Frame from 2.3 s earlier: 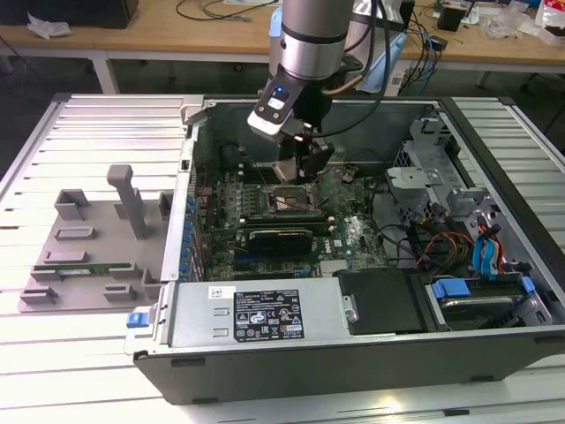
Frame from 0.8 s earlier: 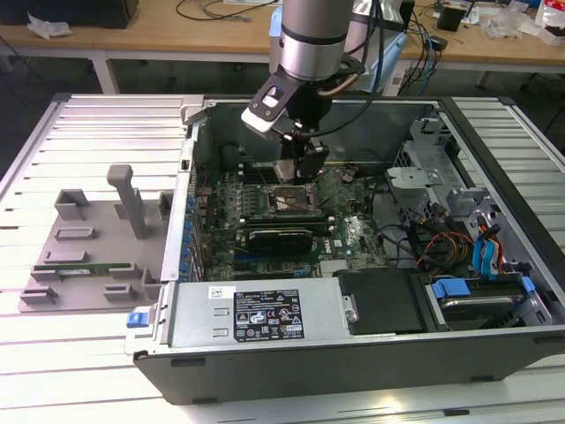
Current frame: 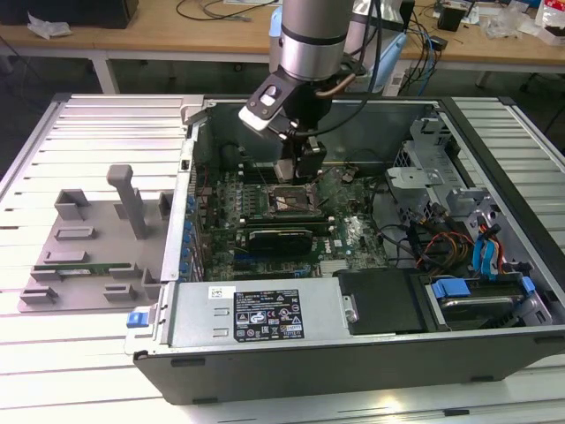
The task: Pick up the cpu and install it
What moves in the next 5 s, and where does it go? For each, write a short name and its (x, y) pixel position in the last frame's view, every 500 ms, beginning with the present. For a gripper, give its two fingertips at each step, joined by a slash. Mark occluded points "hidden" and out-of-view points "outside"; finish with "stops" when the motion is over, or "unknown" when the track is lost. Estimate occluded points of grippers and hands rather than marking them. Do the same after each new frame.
gripper: (297, 184)/(288, 165) (296, 184)/(289, 165) (296, 184)/(289, 165) (296, 184)/(289, 165) (296, 186)/(289, 167) (295, 188)/(290, 168) (295, 189)/(292, 169) (296, 190)/(293, 171) (296, 192)/(293, 172) stops

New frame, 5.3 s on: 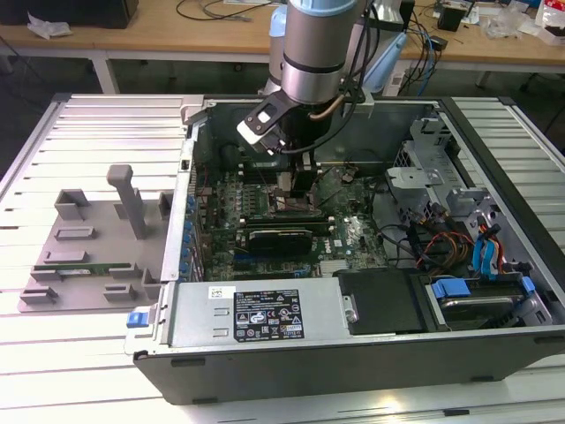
silver square CPU: (292, 182) (292, 185) (291, 188) (291, 191) (291, 195) stops
gripper: (295, 197)/(292, 177) (295, 197)/(292, 178) (295, 200)/(292, 180) (294, 207)/(291, 189) stops

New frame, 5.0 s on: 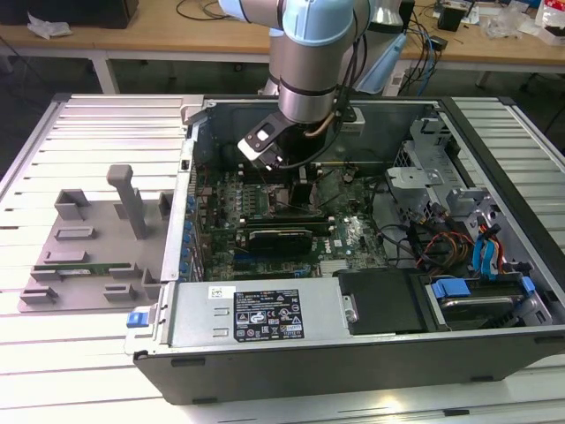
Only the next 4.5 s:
gripper: (293, 210)/(290, 189) (293, 206)/(290, 186) (288, 203)/(286, 190) (288, 199)/(288, 198) (296, 198)/(296, 197) (297, 189)/(297, 189) (297, 185)/(297, 185) (298, 181)/(298, 181) (298, 177)/(298, 177) (299, 173)/(299, 173)

